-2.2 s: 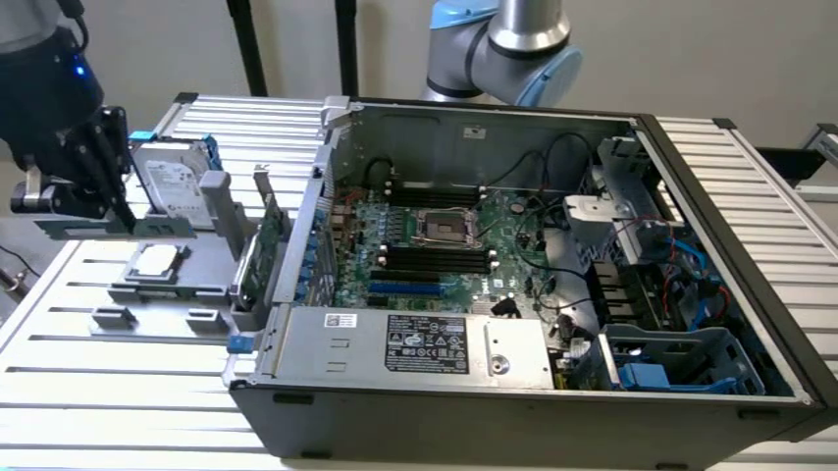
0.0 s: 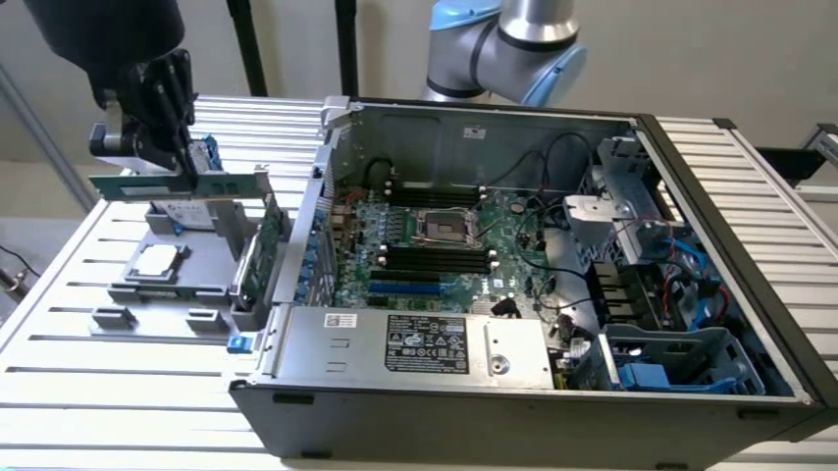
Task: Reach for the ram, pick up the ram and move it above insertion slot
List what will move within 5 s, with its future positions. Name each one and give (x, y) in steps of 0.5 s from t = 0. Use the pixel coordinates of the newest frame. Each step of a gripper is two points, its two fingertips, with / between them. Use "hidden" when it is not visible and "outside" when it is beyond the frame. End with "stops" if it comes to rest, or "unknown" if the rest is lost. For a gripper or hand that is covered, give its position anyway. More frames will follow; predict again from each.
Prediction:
green RAM module: (181, 187) (206, 187) (231, 186) (257, 186) (283, 186) (310, 186) (336, 185) (361, 182) (382, 177) (399, 170) (414, 166)
gripper: (191, 186)/(190, 188) (217, 184)/(217, 186) (245, 184)/(244, 187) (272, 185)/(272, 187) (299, 185)/(298, 188) (325, 186)/(325, 188) (351, 186)/(352, 188) (377, 183)/(378, 186) (397, 177)/(397, 179) (412, 169)/(413, 172) (427, 165)/(428, 167)

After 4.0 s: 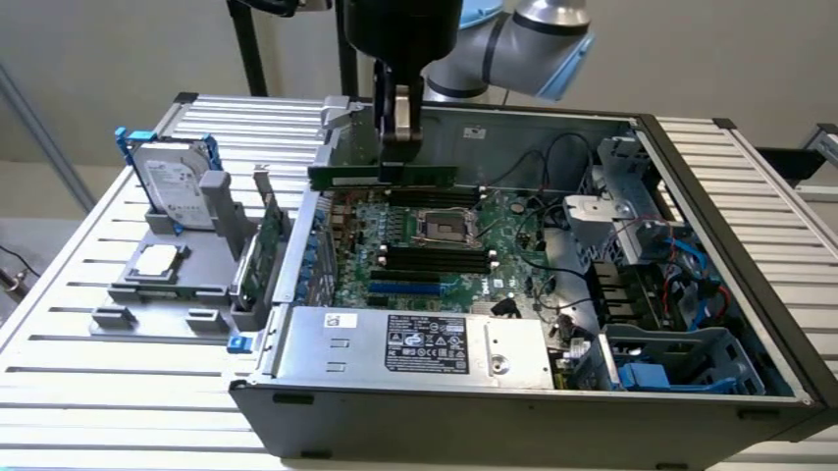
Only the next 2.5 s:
green RAM module: (382, 177) (399, 170) (414, 166) (427, 165) (436, 166) (443, 166)
gripper: (397, 177)/(397, 179) (412, 169)/(413, 172) (427, 165)/(428, 167) (440, 164)/(441, 167) (449, 165)/(450, 167) (456, 165)/(456, 167)

